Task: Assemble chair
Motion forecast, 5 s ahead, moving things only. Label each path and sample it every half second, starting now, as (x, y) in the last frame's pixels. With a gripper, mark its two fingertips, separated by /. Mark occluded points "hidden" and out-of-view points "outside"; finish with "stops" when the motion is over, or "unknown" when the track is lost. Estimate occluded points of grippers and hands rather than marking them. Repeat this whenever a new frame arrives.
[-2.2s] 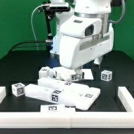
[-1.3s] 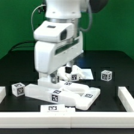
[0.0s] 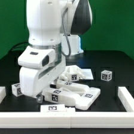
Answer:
white chair back: (63, 93) (68, 87) (63, 74) (52, 67) (38, 65) (25, 64) (17, 66) (15, 71) (14, 74) (11, 74) (15, 75)
gripper: (41, 101)/(51, 91) (47, 96)/(51, 92) (45, 74)/(48, 70) (42, 75)/(44, 71) (30, 73)/(28, 70) (19, 70)/(13, 67) (18, 71)/(12, 69) (17, 79)/(11, 76) (16, 81)/(10, 78) (12, 80)/(7, 77) (15, 82)/(10, 79)

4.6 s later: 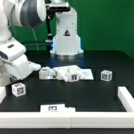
white chair back: (10, 74) (16, 75) (18, 76) stops
white chair leg: (44, 73) (47, 73) (54, 75) stops
gripper: (12, 80)/(7, 78) (17, 82)/(12, 80) (21, 84)/(10, 78) (26, 72)/(20, 64) (25, 72)/(25, 62) (40, 66)/(49, 58) (38, 66)/(53, 59) (54, 66)/(71, 62) (63, 74)/(78, 70) (60, 74)/(75, 70) (65, 76)/(77, 70)

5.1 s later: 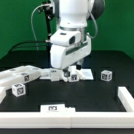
white chair seat: (70, 73) (70, 73) (70, 73) (70, 73) (71, 71) (77, 65) (84, 66) (88, 70) (90, 75) (90, 81) (89, 91)
gripper: (68, 76)/(77, 70) (74, 77)/(77, 70) (78, 81)/(72, 74) (76, 82)/(71, 76) (72, 77)/(72, 77) (73, 69)/(73, 69) (72, 68)/(72, 68) (75, 68)/(75, 68) (78, 69)/(79, 69) (80, 71)/(81, 71) (86, 80)/(86, 80)

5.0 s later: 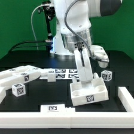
white chair seat: (89, 91) (103, 99) (106, 100) (108, 105) (110, 106) stops
gripper: (86, 80)/(86, 80) (99, 87)/(100, 88) (100, 89)/(100, 90) (103, 96)/(103, 96) (105, 97)/(105, 97) (106, 96)/(107, 98) (88, 81)/(98, 89) (78, 81)/(91, 89) (55, 85)/(71, 92) (40, 92)/(62, 97) (42, 94)/(64, 98)

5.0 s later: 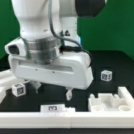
white chair leg: (57, 110) (57, 110) (57, 110) (57, 110) (57, 106) (57, 106) (57, 106) (58, 105) (58, 104) (58, 102) (58, 101)
gripper: (42, 94)/(64, 98) (33, 98)/(56, 102) (30, 102)/(54, 105) (31, 103)/(54, 106) (35, 96)/(56, 99) (30, 90)/(54, 91) (30, 101)/(53, 104) (38, 107)/(60, 110) (40, 103)/(62, 106) (42, 103)/(61, 107) (45, 104)/(56, 107)

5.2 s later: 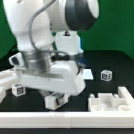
white chair leg: (58, 100) (61, 93) (63, 85) (63, 85) (63, 86) (63, 86) (63, 86) (64, 78) (64, 71) (68, 66) (85, 67)
gripper: (49, 103)/(57, 105) (63, 86)/(72, 86) (60, 88)/(69, 88) (59, 87)/(68, 86) (48, 83)/(69, 81) (47, 84)/(67, 83) (47, 84)/(66, 87) (52, 86)/(69, 89) (58, 83)/(66, 84) (62, 66)/(71, 67) (71, 66)/(81, 67)

